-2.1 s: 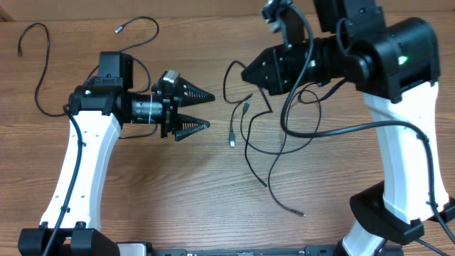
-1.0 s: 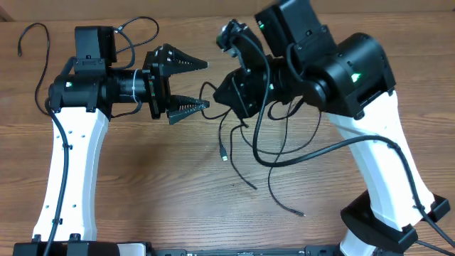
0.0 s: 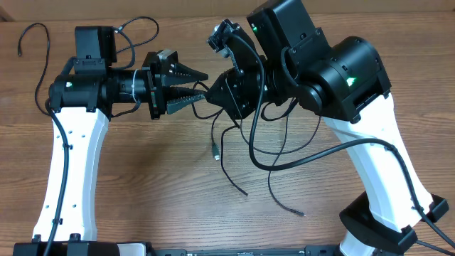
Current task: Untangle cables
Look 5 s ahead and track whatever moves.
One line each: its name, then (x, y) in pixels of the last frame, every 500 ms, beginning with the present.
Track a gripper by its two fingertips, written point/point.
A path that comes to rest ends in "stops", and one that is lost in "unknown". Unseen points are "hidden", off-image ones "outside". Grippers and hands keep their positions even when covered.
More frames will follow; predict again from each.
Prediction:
short black USB cable: (222, 127) (219, 127) (224, 123) (215, 114) (151, 118) (87, 146) (123, 111) (110, 124) (79, 136) (51, 143) (43, 145)
robot's left gripper: (206, 95)/(205, 82) (205, 92)/(205, 85) (205, 85)/(205, 85) (202, 77)/(202, 77) (132, 88)/(132, 88) (72, 115)/(72, 115) (118, 96)/(118, 96) (103, 117)/(103, 117) (61, 137)/(61, 136) (19, 150)/(19, 150) outside
robot's right gripper: (212, 100)/(212, 100) (213, 101)/(213, 101) (204, 109)/(223, 95) (242, 78)/(281, 72) (271, 59)/(312, 59) (295, 51)/(341, 50) stops

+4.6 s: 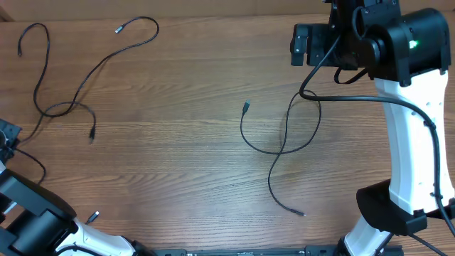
short black USB cable: (45, 144) (42, 145) (42, 145) (43, 145) (27, 124) (27, 117) (28, 117) (29, 117) (30, 117) (30, 119) (30, 121)
robot's left gripper: (12, 148)/(12, 147) outside (14, 162)/(26, 140) (25, 151)/(26, 150) outside (6, 144)/(19, 127) (49, 134)/(62, 119) (45, 126)/(65, 116) (48, 122)/(68, 112) (63, 123)/(66, 122) (62, 125)/(62, 125)

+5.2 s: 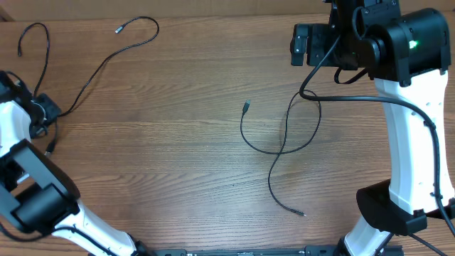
robot's left gripper: (50, 117)/(50, 117) (28, 139)/(33, 134) (50, 120)/(65, 107) (48, 126)/(67, 114) (52, 125)/(63, 120) (58, 124)/(58, 124) (36, 123)/(36, 123) (19, 155)/(37, 141) (34, 148)/(54, 119) (37, 159)/(40, 129) (42, 154)/(34, 125)

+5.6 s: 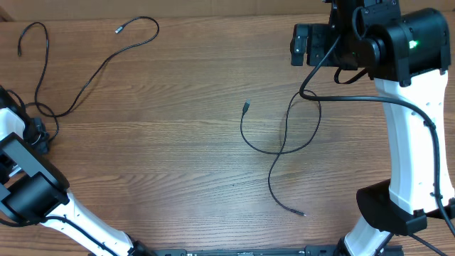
short black USB cable: (28, 125) (25, 130) (18, 138) (17, 144) stops
robot's left gripper: (41, 151)/(39, 143) (32, 149)/(32, 149) outside outside (24, 168)/(37, 135) (52, 149)/(52, 149) (53, 158)/(54, 157) (34, 172)/(34, 172) (32, 172)/(33, 172) (41, 126)/(41, 126) (166, 84)/(170, 80)

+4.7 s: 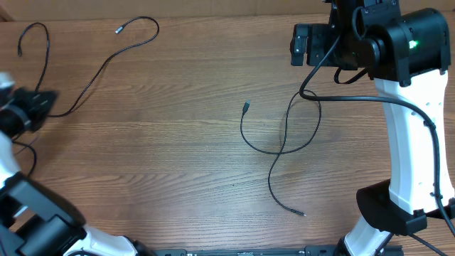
thin looped black USB cable: (284, 144) (284, 144) (284, 144) (284, 144) (285, 144) (274, 143) (245, 138) (216, 134) (188, 137) (159, 145) (149, 149)
robot's left gripper: (64, 90)/(64, 90) (217, 98)/(232, 95) (249, 118)/(279, 124) (261, 98)/(291, 104) (293, 112)/(308, 113) (291, 114)/(291, 114) (276, 83)/(276, 83) (194, 105)/(194, 105) (111, 149)/(111, 148) (72, 145)/(72, 144) (54, 142)/(54, 142)
robot's right gripper: (296, 51)/(343, 50) (296, 51)/(343, 50) (296, 51)/(343, 50) (326, 40)/(371, 48) (378, 33)/(422, 51) stops

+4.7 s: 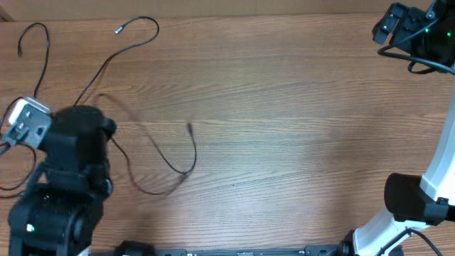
thin looped black USB cable: (148, 149) (149, 150) (151, 151) (151, 151) (151, 151) (138, 160) (123, 169) (112, 173) (106, 174) stops
robot's left gripper: (75, 121)/(76, 119) (50, 161)/(52, 155) (56, 140)/(77, 105) (83, 145)/(105, 125) (98, 135)/(108, 127) (91, 159)/(91, 158) (40, 175)/(40, 175) (38, 180)/(39, 178) (44, 165)/(48, 151) (50, 175)/(63, 147) (84, 170)/(96, 147)

